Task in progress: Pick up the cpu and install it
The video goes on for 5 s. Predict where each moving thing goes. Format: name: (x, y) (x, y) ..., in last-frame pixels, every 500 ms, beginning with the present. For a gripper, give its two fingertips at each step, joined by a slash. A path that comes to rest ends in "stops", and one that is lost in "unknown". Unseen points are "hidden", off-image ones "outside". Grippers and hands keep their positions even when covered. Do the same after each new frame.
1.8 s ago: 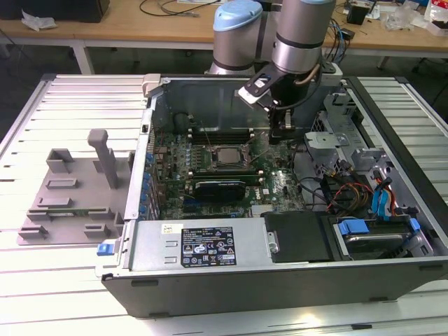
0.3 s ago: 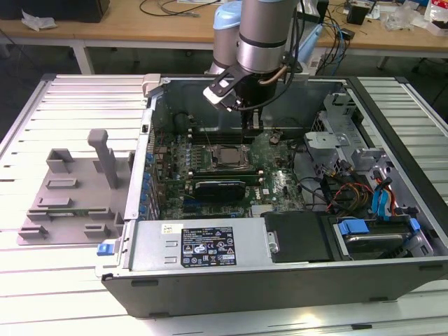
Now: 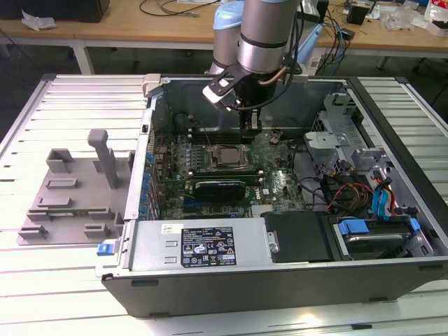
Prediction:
gripper: (244, 143)/(244, 143) (240, 144)/(240, 144) (234, 146)/(234, 145) stops

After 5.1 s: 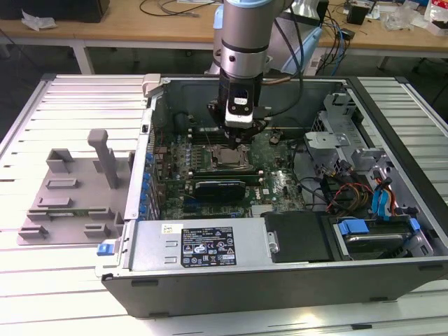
gripper: (234, 148)/(233, 148) (234, 148)/(234, 148) (235, 148)/(234, 148) (235, 148)/(235, 148) (234, 149)/(234, 149) (233, 150)/(233, 150) (232, 151)/(231, 151) (225, 153)/(225, 153) (221, 154)/(221, 154) (216, 156)/(216, 156) (216, 158)/(215, 158)

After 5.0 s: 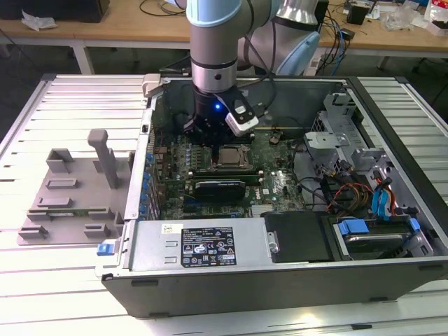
gripper: (216, 158)/(215, 158) (216, 159)/(215, 159) (216, 158)/(215, 158) (216, 154)/(216, 154) (218, 154)/(218, 154) (227, 154)/(227, 154) (231, 154)/(231, 154) stops

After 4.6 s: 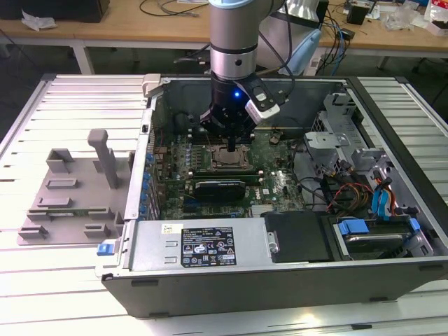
gripper: (231, 150)/(231, 150) (231, 150)/(231, 150) (229, 147)/(229, 147) (222, 147)/(222, 147) (215, 147)/(214, 147) (211, 147)/(211, 147) (210, 146)/(210, 146) (206, 145)/(205, 145) (202, 143)/(202, 143) (202, 141)/(201, 141) (202, 139)/(202, 139)

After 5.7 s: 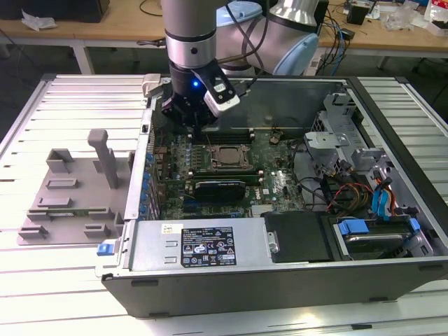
thin metal socket lever: (206, 135) (206, 135) (206, 135) (206, 135) (209, 134) (213, 133) (216, 134) (219, 136) (222, 137) stops
gripper: (198, 138)/(198, 138) (198, 134)/(198, 134) (198, 129)/(197, 129) (200, 128)/(199, 128) (205, 128)/(204, 128) (210, 128)/(210, 128) (210, 128)/(210, 128) (211, 130)/(211, 130) (213, 132)/(213, 132) (219, 132)/(218, 132) (220, 133)/(220, 133)

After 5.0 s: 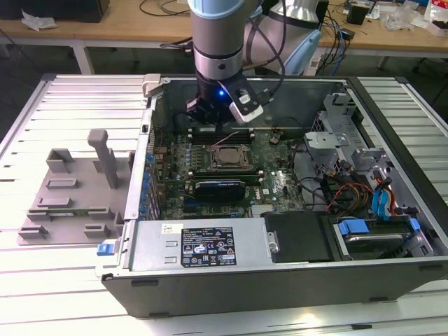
gripper: (220, 133)/(220, 133) (222, 135)/(222, 135) (225, 137)/(224, 137) (226, 137)/(226, 137) (226, 137)/(226, 137) (227, 138)/(227, 138) stops

